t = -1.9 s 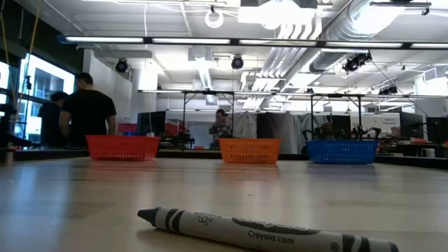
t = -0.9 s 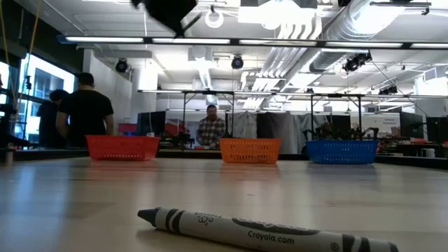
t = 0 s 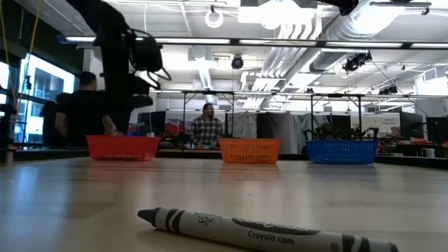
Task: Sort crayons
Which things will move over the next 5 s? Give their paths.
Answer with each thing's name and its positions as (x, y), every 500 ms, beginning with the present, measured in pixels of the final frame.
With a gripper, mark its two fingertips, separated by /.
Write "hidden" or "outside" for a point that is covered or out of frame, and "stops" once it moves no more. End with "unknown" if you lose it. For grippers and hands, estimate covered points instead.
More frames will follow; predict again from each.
robot's left gripper: (125, 130)/(125, 130) (124, 139)/(124, 139) (124, 138)/(127, 139) (130, 135)/(134, 135) (157, 91)/(160, 87) (46, 125)/(52, 124) outside outside outside outside outside
robot's right gripper: outside outside outside outside outside/(305, 2) outside/(307, 9) (315, 7)/(309, 17) (308, 28)/(303, 34) (301, 36)/(298, 42) stops

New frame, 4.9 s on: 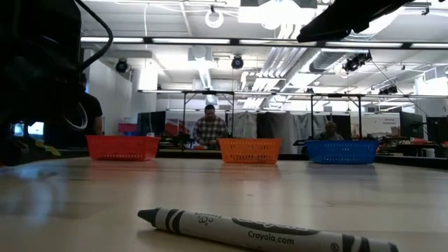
orange crayon: hidden (6, 157) (27, 161) (32, 165) (32, 165) (25, 165) (25, 166) (25, 168) stops
robot's left gripper: outside outside (15, 157)/(15, 157) (33, 151)/(36, 153) (45, 147)/(53, 152) (23, 168)/(34, 175) (19, 167)/(27, 173) (63, 162)/(73, 164) (47, 163)/(57, 164) (14, 166)/(26, 166) (3, 180)/(16, 181)

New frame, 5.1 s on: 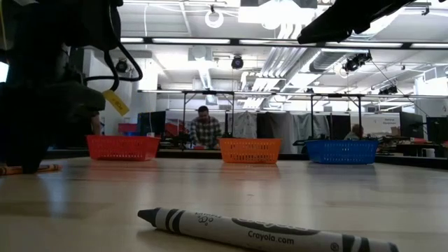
orange crayon: (25, 170) (97, 116) (168, 62) (228, 18) (243, 13) (254, 10) (264, 10) (276, 25) (296, 62) (317, 99) (334, 129)
robot's left gripper: (4, 180)/(14, 181) (27, 172)/(27, 172) (124, 120)/(124, 120) (234, 3)/(234, 3) outside (264, 4)/(264, 4) (267, 3)/(267, 3) (267, 2)/(267, 2) (267, 2)/outside (266, 9)/(272, 2) (265, 14)/(271, 8)
robot's right gripper: (302, 35)/(298, 41) (302, 36)/(299, 43) (303, 39)/(300, 45) (297, 40)/(297, 47) outside/(262, 7) outside outside outside (275, 18)/(275, 18) (319, 90)/(319, 90) (328, 129)/(329, 129)

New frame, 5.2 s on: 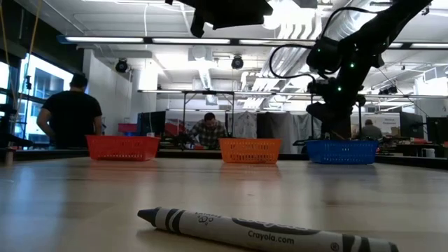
robot's left gripper: (264, 17)/(271, 10) (264, 19)/(270, 13) (257, 41)/(263, 37) (259, 43)/(265, 39) (267, 27)/(273, 20) (268, 13)/(274, 2) (267, 12)/(274, 1) (267, 11)/outside (267, 12)/(273, 0) (265, 17)/(271, 6) (265, 17)/(271, 6)
robot's right gripper: (324, 131)/(325, 131) (330, 131)/(335, 128) (375, 75)/(373, 86) outside outside outside outside outside outside outside outside

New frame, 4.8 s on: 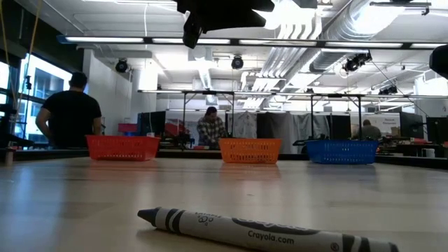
robot's left gripper: (265, 17)/(271, 6) (265, 17)/(271, 5) (265, 14)/(271, 2) (265, 13)/(271, 1) (265, 14)/(271, 2) (265, 14)/(271, 2) (265, 14)/(271, 2) (262, 17)/(269, 6) outside outside outside
robot's right gripper: outside outside outside outside outside outside outside (431, 23)/(431, 23) outside outside outside

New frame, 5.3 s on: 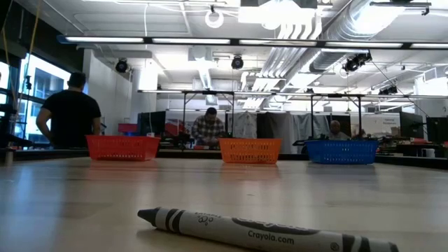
robot's left gripper: outside outside outside outside outside outside outside (199, 46)/(199, 46) (139, 95)/(139, 95) (136, 124)/(138, 124) (146, 123)/(151, 123)
robot's right gripper: outside outside outside outside outside outside outside outside/(362, 3) (370, 14)/(360, 28) (369, 16)/(360, 32) (372, 29)/(363, 42)

